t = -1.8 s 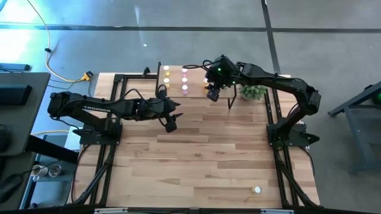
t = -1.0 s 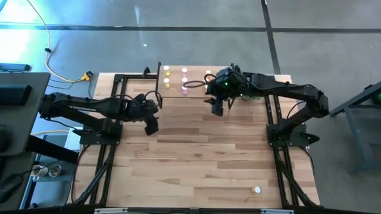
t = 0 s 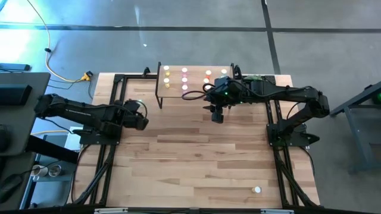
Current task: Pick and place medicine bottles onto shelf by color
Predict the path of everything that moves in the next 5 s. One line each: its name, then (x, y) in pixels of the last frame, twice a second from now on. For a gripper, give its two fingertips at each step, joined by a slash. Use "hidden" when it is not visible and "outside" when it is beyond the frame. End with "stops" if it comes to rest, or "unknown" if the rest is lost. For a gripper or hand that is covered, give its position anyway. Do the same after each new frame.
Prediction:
robot's left gripper: (135, 109)/(141, 113) (130, 100)/(137, 103) (133, 107)/(140, 109) (137, 107)/(144, 109) (138, 105)/(145, 106) (138, 104)/(145, 105) (136, 104)/(143, 106) (138, 105)/(142, 106) (138, 105)/(141, 106) (141, 104)/(144, 105) (142, 92)/(146, 94)

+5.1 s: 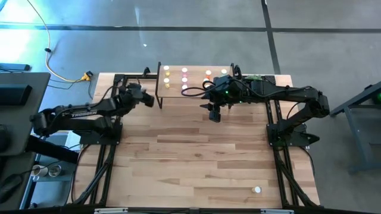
green bottle with white cap: hidden (137, 82) (148, 78) (159, 97) (167, 115) (172, 125) (173, 129) stops
robot's left gripper: (142, 90)/(145, 91) (139, 76)/(143, 77) (150, 76)/(153, 78) (162, 94)/(164, 98) (171, 115)/(172, 119) (174, 129)/(175, 133) (174, 131)/(175, 135) (176, 131)/(176, 135) stops
robot's right gripper: (200, 106)/(201, 99) (200, 105)/(201, 99) (198, 104)/(199, 97) (193, 107)/(193, 100) (185, 118)/(184, 111) (180, 131)/(178, 122) (176, 133)/(174, 124) (174, 134)/(172, 126) stops

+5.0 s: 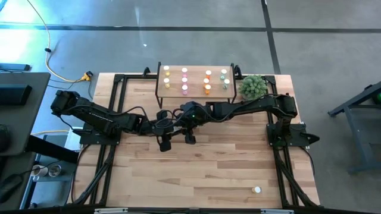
green bottle with white cap: (176, 129) (179, 122) (189, 108) (205, 96) (221, 96) (227, 90) stops
robot's left gripper: (177, 129)/(178, 133) (177, 124)/(178, 132) (176, 118)/(178, 126) stops
robot's right gripper: (175, 133)/(174, 129) (179, 126)/(178, 122) (186, 111)/(186, 107) (204, 98)/(205, 93) (219, 99)/(221, 95) (226, 91)/(228, 87) (224, 90)/(226, 88) stops

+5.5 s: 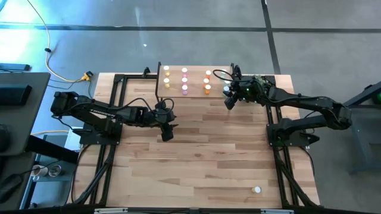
robot's left gripper: (176, 117)/(178, 124) (176, 117)/(178, 124) (176, 117)/(178, 124) (176, 117)/(178, 124) (176, 117)/(178, 124) (176, 117)/(178, 124) (176, 117)/(178, 124) (176, 119)/(178, 126) (176, 123)/(178, 130) (176, 131)/(177, 138) (175, 140)/(177, 146)
robot's right gripper: (223, 92)/(226, 89) (223, 92)/(226, 89) (224, 92)/(227, 89) (225, 93)/(229, 89) (225, 96)/(228, 93) (227, 97)/(229, 94) (227, 114)/(229, 111) (233, 136)/(235, 133) (240, 148)/(242, 144) (250, 165)/(251, 160) (257, 181)/(257, 176)

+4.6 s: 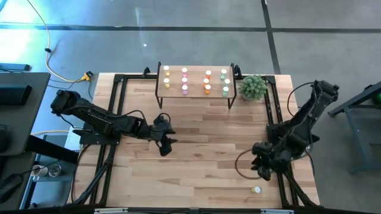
yellow bottle with white cap: (256, 190) (256, 190) (256, 190) (256, 190) (256, 190) (256, 190) (256, 190) (256, 190) (256, 190) (246, 189) (231, 183)
robot's left gripper: (175, 133)/(177, 140) (175, 140)/(177, 147) (176, 142)/(178, 149) (176, 142)/(178, 149) (176, 142)/(178, 149) (176, 142)/(178, 149) (176, 142)/(178, 149) (176, 142)/(178, 149) (176, 142)/(178, 149) (176, 142)/(178, 149) (175, 147)/(176, 154)
robot's right gripper: (251, 168)/(252, 164) (259, 182)/(259, 177) (265, 187)/(265, 181) (264, 192)/(262, 183) (260, 194)/(259, 185) (257, 196)/(256, 186) (256, 197)/(255, 188) (255, 195)/(254, 185) (255, 193)/(255, 188) (249, 193)/(249, 189) (228, 188)/(228, 184)

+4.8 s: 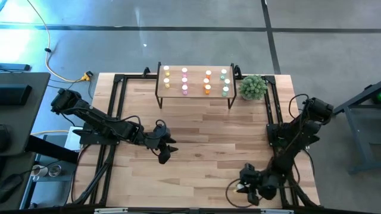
yellow bottle with white cap: (239, 187) (218, 177) (207, 160) (201, 151) (194, 141) (193, 137) stops
robot's left gripper: (176, 142)/(178, 149) (176, 151)/(175, 159) (181, 149)/(179, 158) (185, 141)/(184, 151) (187, 137)/(186, 146) (190, 133)/(188, 143) (191, 134)/(190, 143) (193, 136)/(191, 145) (193, 137)/(192, 142) stops
robot's right gripper: (238, 191)/(238, 187) (216, 181)/(215, 176) (206, 164)/(206, 159) (201, 154)/(201, 150) (193, 145)/(193, 140) (192, 140)/(192, 136) stops

